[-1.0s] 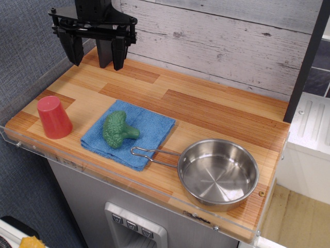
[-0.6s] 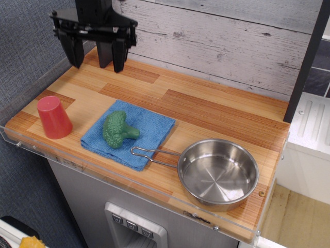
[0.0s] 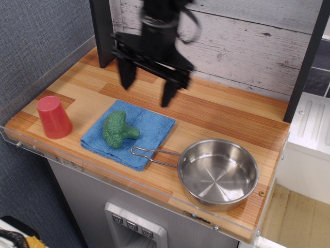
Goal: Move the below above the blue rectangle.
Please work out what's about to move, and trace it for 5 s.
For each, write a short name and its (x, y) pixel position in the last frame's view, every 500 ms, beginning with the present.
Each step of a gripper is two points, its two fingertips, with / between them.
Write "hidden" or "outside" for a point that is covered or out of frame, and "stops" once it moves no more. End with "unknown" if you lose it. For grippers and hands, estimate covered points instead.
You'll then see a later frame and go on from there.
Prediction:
steel pan with wire handle: (214, 174) (214, 174) (214, 174) (214, 174) (220, 177) (228, 180) (226, 174) (208, 130) (175, 85) (160, 76) (157, 78)
black two-finger gripper: (126, 89)/(164, 106) (140, 134)/(182, 153) (151, 169)/(196, 181) (167, 188)/(211, 198) (176, 196)/(211, 201) (184, 194)/(198, 194) (184, 179)/(193, 180) (166, 139)/(175, 139) (139, 97)/(148, 95) (129, 86)/(138, 84) (127, 88)/(135, 86)

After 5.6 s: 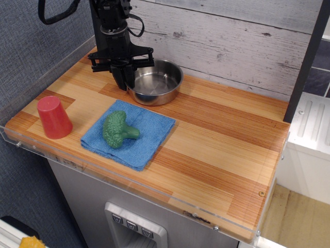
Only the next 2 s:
black two-finger gripper: (124, 90)/(131, 88) (116, 95)/(137, 91) (102, 84)/(136, 80) (112, 73)/(149, 70) (119, 66)/(157, 64)

